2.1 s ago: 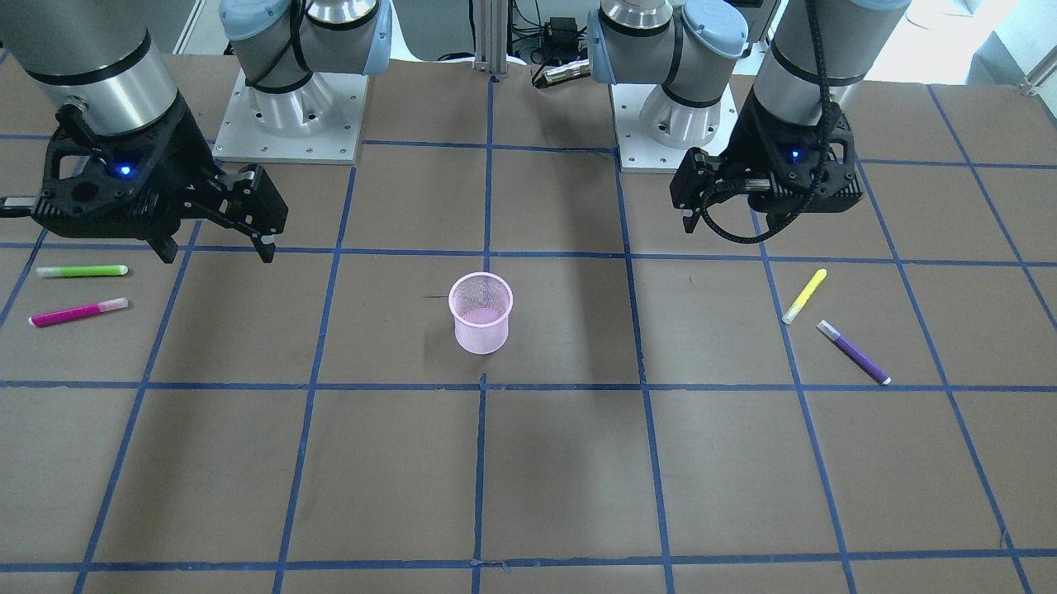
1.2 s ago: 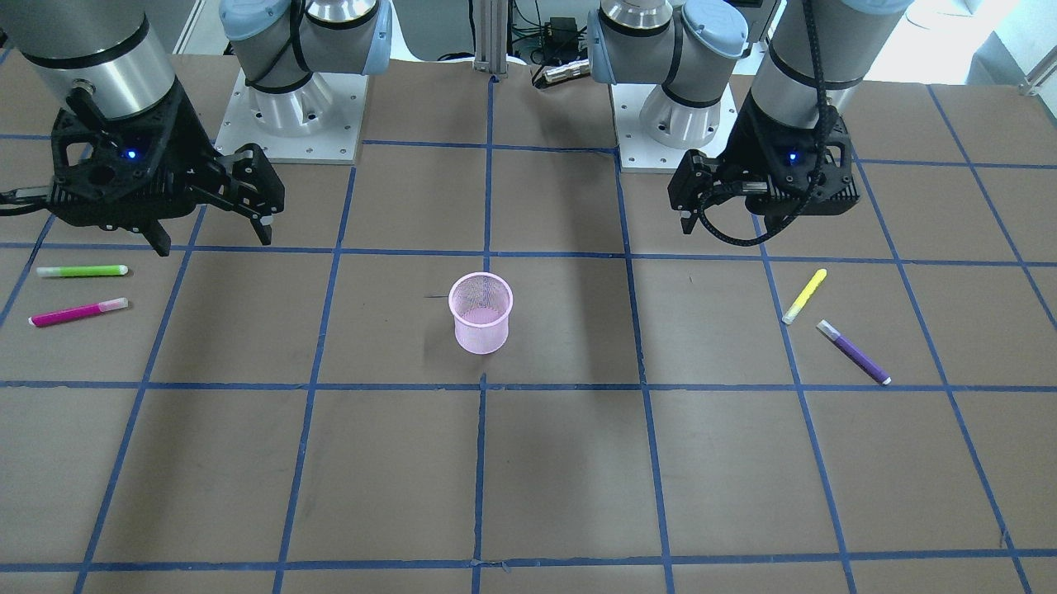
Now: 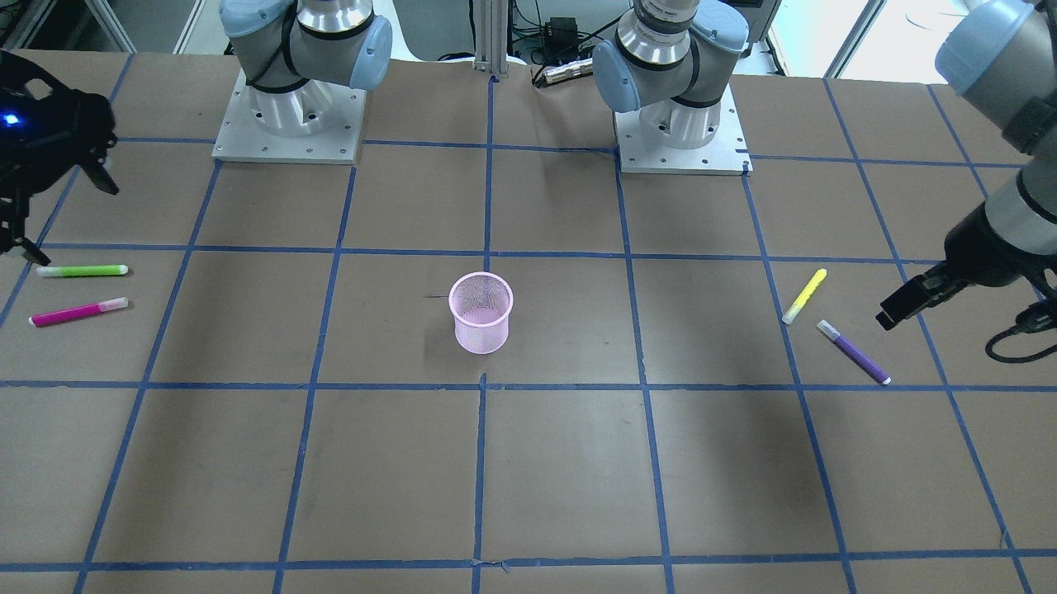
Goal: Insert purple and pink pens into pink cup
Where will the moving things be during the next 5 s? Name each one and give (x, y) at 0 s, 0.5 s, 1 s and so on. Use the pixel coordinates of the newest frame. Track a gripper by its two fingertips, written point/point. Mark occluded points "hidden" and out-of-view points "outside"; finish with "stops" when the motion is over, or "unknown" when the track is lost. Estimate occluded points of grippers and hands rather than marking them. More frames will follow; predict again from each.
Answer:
pink pen: (79, 312) (79, 312) (79, 312) (79, 312) (79, 312) (79, 312) (79, 312) (79, 314) (71, 318) (95, 313) (168, 296)
purple pen: (854, 353) (854, 353) (854, 353) (854, 353) (857, 353) (880, 355) (904, 356) (918, 355) (890, 352) (842, 347) (806, 342)
robot's left gripper: (932, 297)/(879, 322) (954, 328)/(910, 355) (927, 354)/(888, 380) (901, 361)/(867, 385) (886, 367)/(863, 383) (878, 374)/(871, 378) (917, 379)/(910, 384) (958, 383)/(949, 388) (924, 383)/(914, 389) (873, 371)/(862, 377) (839, 365)/(827, 372)
robot's right gripper: (111, 194)/(44, 258) outside outside outside (7, 274)/(0, 319) (35, 289)/(31, 332) (43, 298)/(39, 334) (44, 306)/(41, 332) (42, 320)/(40, 329) (16, 317)/(13, 327) (56, 291)/(52, 302)

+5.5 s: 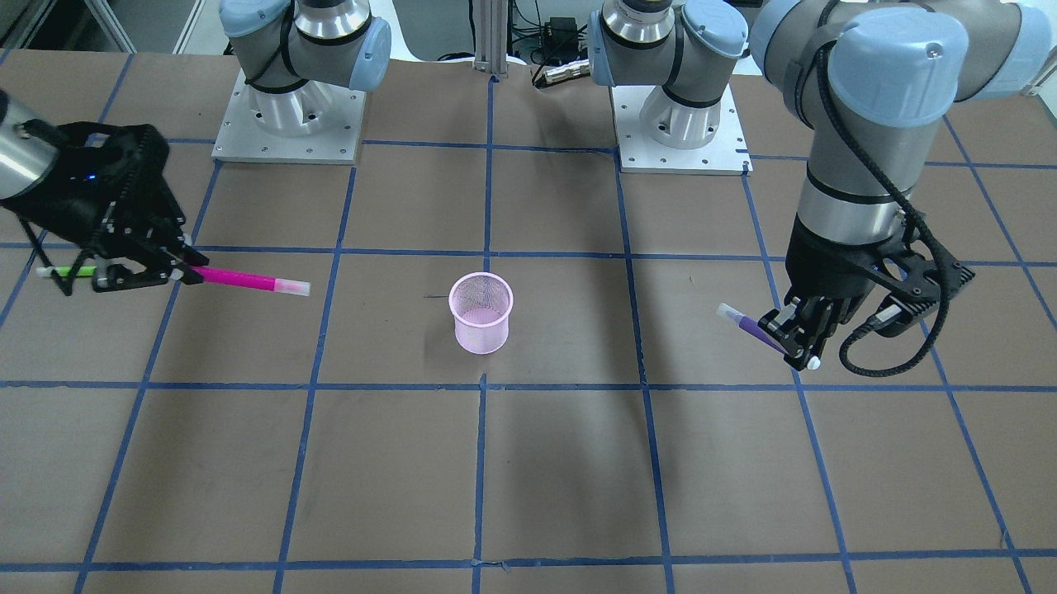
pink pen: (243, 279) (382, 294) (420, 300) (446, 305) (472, 310) (476, 311) (476, 312) (476, 312) (476, 312) (476, 308) (476, 303)
purple pen: (768, 337) (762, 338) (761, 339) (761, 340) (761, 341) (715, 339) (659, 334) (597, 321) (534, 307) (512, 305) (505, 306)
robot's left gripper: (805, 359)/(794, 366) (798, 359)/(788, 367) (798, 362)/(788, 370) (798, 363)/(787, 370) (798, 362)/(788, 370) (781, 362)/(771, 369) (685, 352)/(674, 359) (601, 332)/(591, 339) (555, 323)/(545, 329) (530, 330)/(520, 336) (522, 327)/(513, 334)
robot's right gripper: (201, 267)/(197, 280) (349, 274)/(345, 286) (402, 275)/(399, 286) (430, 266)/(428, 276) (440, 264)/(438, 275) (433, 250)/(426, 292) (348, 222)/(316, 282) (273, 193)/(206, 245) (271, 202)/(182, 222) (268, 213)/(184, 209) (271, 213)/(188, 208)

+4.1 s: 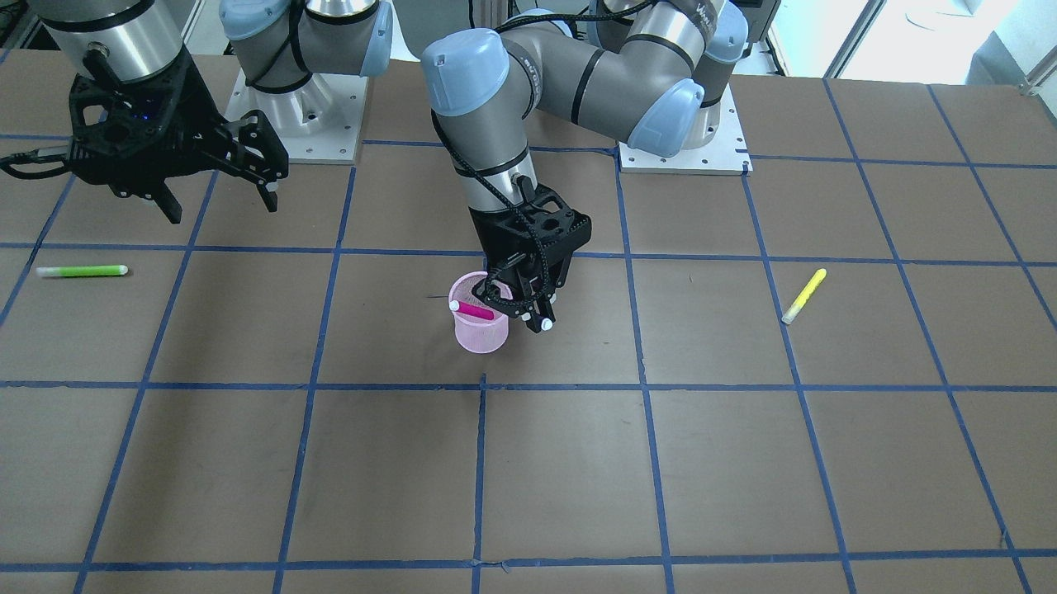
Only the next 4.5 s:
purple pen: (517, 304) (510, 305) (504, 306) (497, 308) (491, 310) stops
robot's left gripper: (547, 323)/(537, 329) (524, 329)/(515, 336) (520, 326)/(510, 332) (524, 313)/(492, 335) (531, 299)/(478, 333) (553, 307)/(491, 335) (632, 320)/(560, 333) (742, 295)/(668, 302) (773, 234)/(697, 234) (775, 214)/(699, 210)

